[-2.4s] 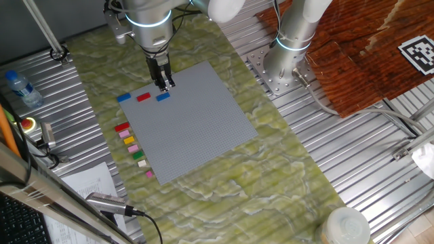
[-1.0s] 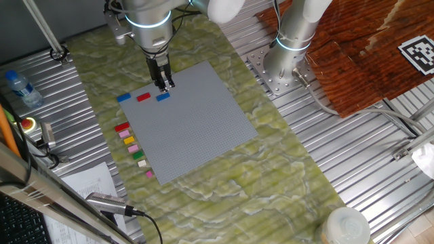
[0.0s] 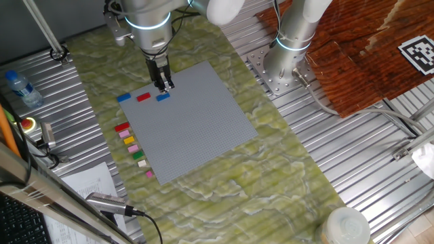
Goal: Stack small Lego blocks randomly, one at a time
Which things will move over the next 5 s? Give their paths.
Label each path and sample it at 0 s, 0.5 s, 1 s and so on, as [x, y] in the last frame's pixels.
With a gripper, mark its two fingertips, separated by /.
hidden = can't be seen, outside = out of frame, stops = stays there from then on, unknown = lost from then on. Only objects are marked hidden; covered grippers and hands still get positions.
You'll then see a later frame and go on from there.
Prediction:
gripper: [164, 92]/[164, 92] [158, 97]/[158, 97] [147, 102]/[147, 102] [137, 107]/[137, 107] [130, 116]/[130, 116] [129, 118]/[129, 118] [129, 118]/[129, 118] [129, 117]/[129, 117] [126, 122]/[123, 118] [125, 125]/[123, 121] [125, 127]/[122, 122]

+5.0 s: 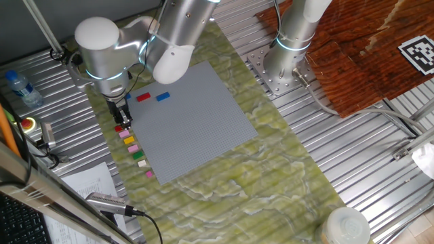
red Lego brick: [122, 127] [122, 127] [122, 127] [122, 127] [122, 127] [122, 127] [122, 127] [121, 127] [123, 122] [132, 115] [149, 108]
gripper: [125, 127]/[122, 122] [126, 129]/[121, 121] [123, 128]/[120, 122] [123, 127]/[121, 123] [123, 128]/[121, 124] [123, 129]/[121, 124] [123, 129]/[121, 125] [123, 128]/[121, 125] [122, 124]/[120, 121] [133, 114]/[131, 111] [155, 105]/[153, 103]

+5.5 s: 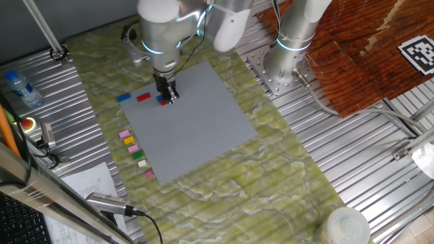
red Lego brick: [167, 102] [166, 101] [166, 102] [172, 100] [177, 99] stops
gripper: [168, 102]/[166, 100] [167, 102]/[166, 99] [168, 102]/[166, 99] [168, 101]/[166, 99] [176, 101]/[174, 99] [184, 100]/[183, 98] [179, 102]/[178, 99] [180, 99]/[178, 96] stops

